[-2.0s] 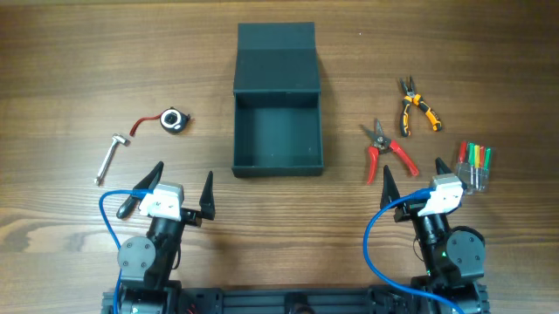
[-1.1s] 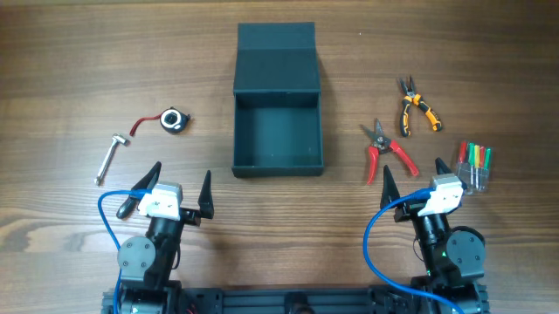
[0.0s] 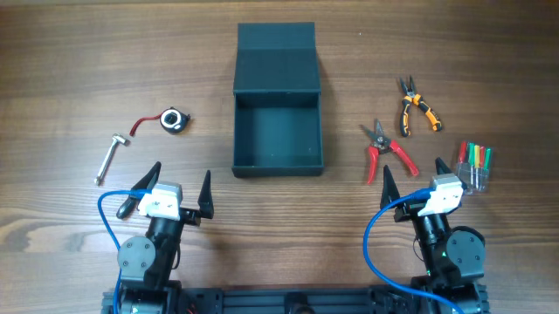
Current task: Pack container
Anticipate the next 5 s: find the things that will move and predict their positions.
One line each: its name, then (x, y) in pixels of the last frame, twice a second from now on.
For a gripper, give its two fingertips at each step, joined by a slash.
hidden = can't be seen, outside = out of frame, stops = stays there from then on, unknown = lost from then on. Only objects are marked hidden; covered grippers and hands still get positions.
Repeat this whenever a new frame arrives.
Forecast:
clear pack of colored screwdrivers: (473, 167) (473, 167) (473, 167) (473, 167) (473, 167) (473, 167) (473, 167) (473, 167) (473, 167) (474, 162) (473, 135)
robot's left gripper: (161, 163)/(208, 172) (165, 167)/(206, 169) (139, 158)/(186, 148) (129, 127)/(177, 116) stops
robot's right gripper: (387, 167)/(434, 160) (382, 169)/(425, 162) (388, 108)/(435, 106) (418, 91)/(464, 98) (472, 121)/(510, 143) (451, 140)/(483, 155) (461, 141)/(499, 154) (459, 151)/(498, 164) (452, 161)/(488, 173) (459, 163)/(485, 173) (456, 150)/(480, 163)

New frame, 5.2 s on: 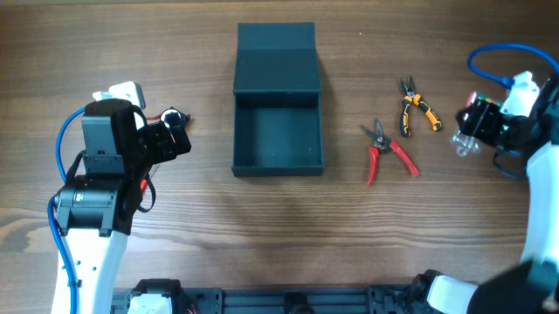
clear pack of colored screwdrivers: (473, 124) (345, 100) (306, 105) (295, 115) (283, 125) (283, 125) (286, 123) (288, 121) (290, 116) (291, 121) (291, 121)
robot's right gripper: (460, 118)/(485, 130) (318, 99)/(345, 89) (259, 128)/(280, 113) (247, 133)/(260, 109) (261, 131)/(274, 107) (277, 134)/(287, 108) (282, 137)/(283, 109) (283, 132)/(284, 105) (278, 118)/(283, 90) (285, 127)/(291, 92) (334, 45)/(380, 12)

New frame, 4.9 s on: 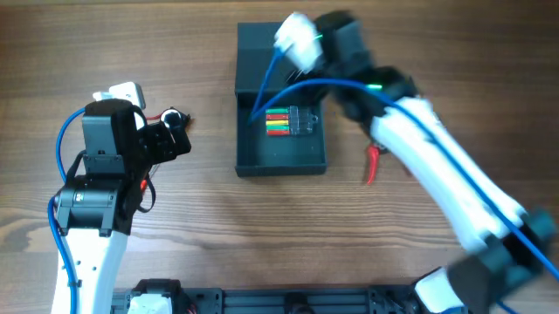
orange and black pliers: hidden (418, 107) (418, 107) (418, 107) (418, 101) (419, 93) (359, 73) (289, 120) (283, 143) (286, 153) (287, 155)
robot's right gripper: (293, 71)/(320, 37) (414, 91)/(448, 96) (397, 111)/(424, 117) (395, 113)/(412, 118) (401, 118)/(404, 119) (409, 101)/(412, 102) (347, 97)/(350, 95) (303, 129)/(304, 126) (295, 152)/(295, 149) (291, 163)/(294, 144) (317, 86)/(345, 58)

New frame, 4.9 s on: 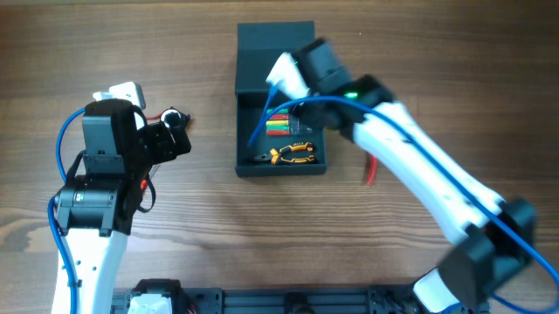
red-handled snips: (385, 152) (385, 152) (385, 152) (386, 150) (383, 134) (362, 119) (324, 131) (287, 142) (280, 144) stops
robot's right gripper: (300, 109)/(316, 83) (393, 95)/(428, 89) (383, 160)/(410, 151) (395, 160)/(416, 151) (402, 155)/(404, 154) (381, 91)/(384, 90) (320, 105)/(320, 103) (294, 130)/(294, 127) (287, 112)/(287, 110) (290, 130)/(290, 121) (274, 117)/(278, 99)

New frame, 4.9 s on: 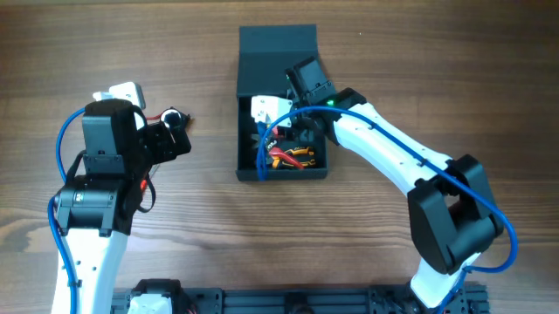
round tape measure with red strap: (173, 120) (173, 120) (173, 120) (173, 120) (173, 120) (173, 120) (173, 120) (174, 115) (177, 103) (180, 90) hidden
robot's left gripper: (130, 132)/(178, 120) (130, 132)/(178, 120) (130, 131)/(178, 120) (131, 149)/(171, 127) (129, 99)/(167, 89) (148, 117)/(186, 117) (151, 107)/(188, 113) (161, 115)/(193, 122) (169, 124)/(189, 129) (167, 107)/(182, 111) (244, 89)/(258, 100)
robot's right gripper: (279, 126)/(280, 110) (253, 99)/(269, 87) (395, 38)/(421, 44) (447, 48)/(483, 71) stops

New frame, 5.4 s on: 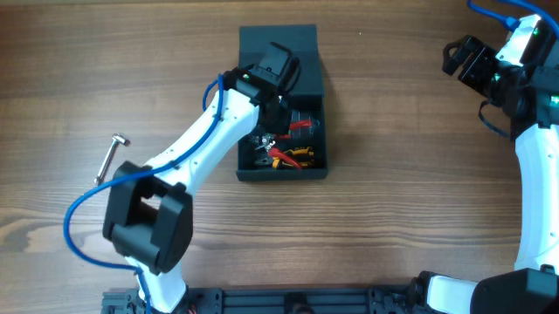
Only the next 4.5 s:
silver socket wrench: (110, 157) (110, 157) (110, 157) hidden (110, 157) (110, 157) (110, 157) (111, 158) (125, 142) (206, 111)
robot's left gripper: (264, 120)/(281, 124) (250, 134)/(266, 135) (243, 130)/(269, 132) (208, 105)/(238, 105) (80, 141)/(117, 128) (73, 135)/(106, 133) (104, 157)/(126, 157) (109, 157)/(118, 158) (118, 158)/(118, 158) (191, 83)/(191, 83)

